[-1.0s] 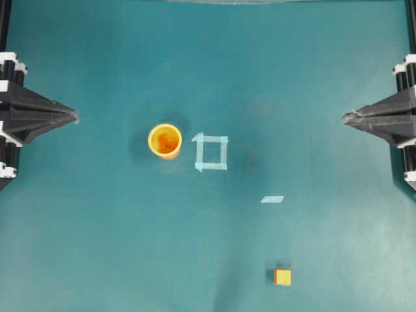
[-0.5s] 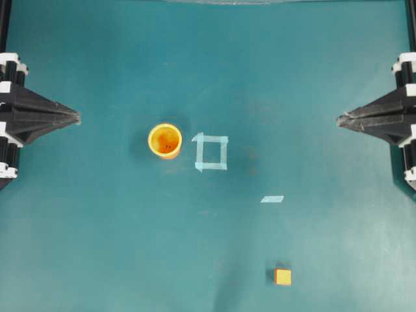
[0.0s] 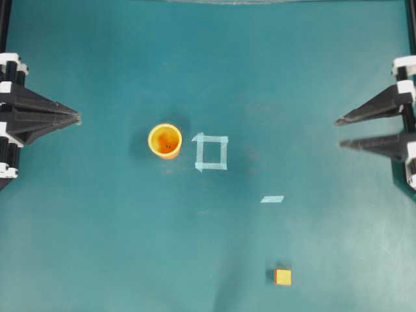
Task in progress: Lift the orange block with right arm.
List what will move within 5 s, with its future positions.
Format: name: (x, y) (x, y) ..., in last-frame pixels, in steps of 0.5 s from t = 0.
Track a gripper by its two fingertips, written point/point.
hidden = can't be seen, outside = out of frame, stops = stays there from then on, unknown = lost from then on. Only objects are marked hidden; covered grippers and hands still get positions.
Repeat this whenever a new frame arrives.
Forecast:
robot's right gripper: (341, 155)/(336, 112) (328, 216)/(312, 164) (319, 265)/(296, 217) (311, 280)/(289, 236) (296, 302)/(280, 258) (288, 298)/(278, 256) (286, 296)/(278, 255) (285, 291)/(279, 259) (285, 293)/(279, 261) (293, 292)/(285, 260) (292, 296)/(283, 262)

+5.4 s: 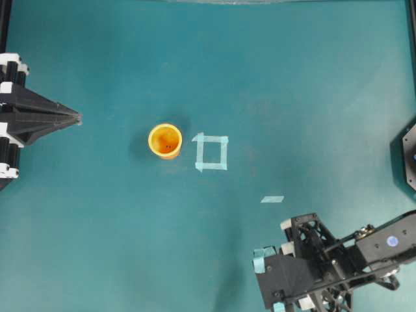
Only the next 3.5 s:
robot's right gripper: (293, 297)/(283, 262) (296, 295)/(284, 258) (293, 298)/(280, 260) (294, 301)/(282, 261) (298, 305)/(285, 264) (301, 307)/(287, 266) (300, 303)/(286, 262) (297, 297)/(283, 256)

